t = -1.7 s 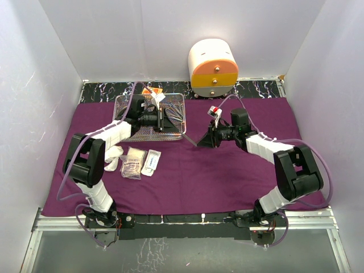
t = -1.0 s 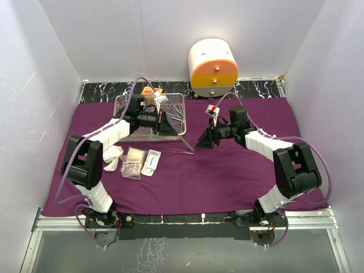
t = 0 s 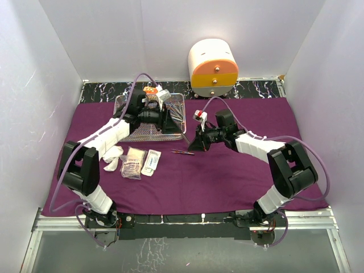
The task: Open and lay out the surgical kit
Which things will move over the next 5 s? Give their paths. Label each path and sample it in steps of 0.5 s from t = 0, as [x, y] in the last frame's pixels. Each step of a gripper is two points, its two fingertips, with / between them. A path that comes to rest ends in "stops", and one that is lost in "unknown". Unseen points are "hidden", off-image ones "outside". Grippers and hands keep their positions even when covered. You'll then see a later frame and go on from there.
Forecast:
straight metal tweezers: [184, 136] [186, 127] [186, 129] [181, 135] [168, 151] [165, 155] [165, 157] [165, 156] [168, 157] [173, 161] [175, 162]
curved-tip metal tweezers: [183, 152] [183, 152] [183, 152] [183, 152] [183, 152] [183, 152] [183, 152] [182, 152] [187, 141] [198, 127] [198, 127]
robot's left gripper: [179, 127]/[182, 131] [181, 123]/[186, 122] [184, 123]/[185, 122] [183, 126]/[184, 126] [169, 140]/[169, 140] [165, 144]/[166, 144] [165, 144]/[166, 144] [166, 144]/[166, 145] [168, 144]/[168, 144] [175, 149]/[175, 149] [176, 149]/[177, 149]
robot's right gripper: [188, 148]/[188, 148] [191, 142]/[192, 142] [191, 143]/[191, 143] [189, 145]/[194, 140] [190, 146]/[194, 140] [189, 155]/[192, 150] [188, 155]/[189, 153] [189, 155]/[189, 155] [193, 144]/[194, 144] [205, 132]/[205, 132] [205, 132]/[205, 132]

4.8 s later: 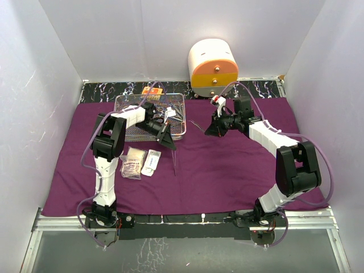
curved-tip metal tweezers: [198, 127] [198, 127] [198, 127] [198, 127] [198, 127] [199, 127] [202, 125] [204, 124] stops
robot's left gripper: [176, 149]/[176, 149] [177, 148]/[177, 148] [177, 148]/[178, 148] [177, 145]/[178, 146] [177, 140]/[178, 141] [176, 151]/[178, 152] [181, 146]/[183, 148] [183, 148]/[185, 150] [182, 150]/[185, 152] stops
robot's right gripper: [205, 132]/[205, 132] [205, 132]/[205, 132] [205, 133]/[205, 132] [205, 133]/[205, 132] [205, 133]/[205, 132] [206, 132]/[207, 131] [209, 131]/[209, 130] [211, 129]/[212, 128] stops

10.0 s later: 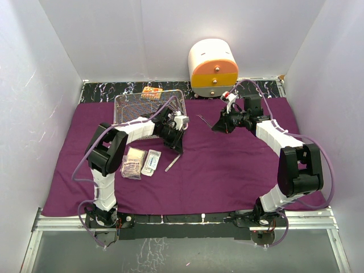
curved-tip metal tweezers: [206, 122] [206, 122] [206, 122] [207, 122] [207, 122] [207, 122] [207, 122] [207, 122] [206, 124] [202, 124] [193, 123]
robot's left gripper: [182, 153]/[183, 154] [182, 155]/[183, 155] [182, 154]/[183, 154] [181, 151]/[182, 151] [178, 151]/[178, 151] [178, 152]/[178, 152] [178, 152]/[179, 152] [178, 152]/[179, 152] [177, 150]/[182, 150] [177, 135]/[182, 138] [178, 116]/[181, 120]
robot's right gripper: [212, 128]/[213, 128] [212, 128]/[213, 128] [212, 128]/[213, 128] [212, 128]/[213, 128] [213, 128]/[213, 127] [213, 128]/[213, 127] [213, 128]/[213, 127] [213, 128]/[213, 127] [212, 128]/[213, 128] [207, 129]/[208, 129] [195, 126]/[195, 126]

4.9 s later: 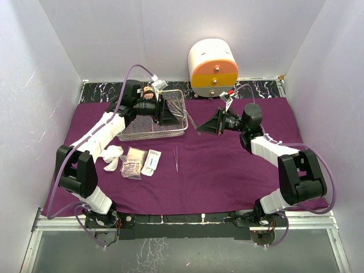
curved-tip metal tweezers: [193, 123] [188, 124] [187, 123] [186, 141] [185, 156] [185, 157] [185, 159] [184, 161] stops
robot's left gripper: [177, 119]/[180, 122] [182, 110]/[184, 114] [184, 111]/[184, 111] [185, 120]/[185, 120] [185, 148]/[185, 148] [184, 150]/[185, 150] [185, 152]/[186, 152] [185, 152]/[187, 152] [186, 152]/[188, 151] [183, 155]/[186, 156] [183, 155]/[186, 155]
robot's right gripper: [196, 127]/[197, 127] [190, 127]/[190, 126] [189, 126]/[189, 126] [192, 130]/[194, 128] [212, 129]/[215, 126] [214, 129]/[217, 127] stops

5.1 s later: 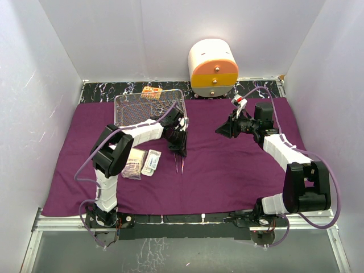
robot's left gripper: [184, 155]/[186, 155] [184, 154]/[187, 154] [183, 153]/[185, 153] [181, 152]/[185, 153] [180, 152]/[184, 152] [180, 152]/[183, 152] [183, 150]/[184, 150] [187, 150]/[187, 150] [190, 148]/[191, 148] [190, 149]/[190, 149] [186, 149]/[188, 149]

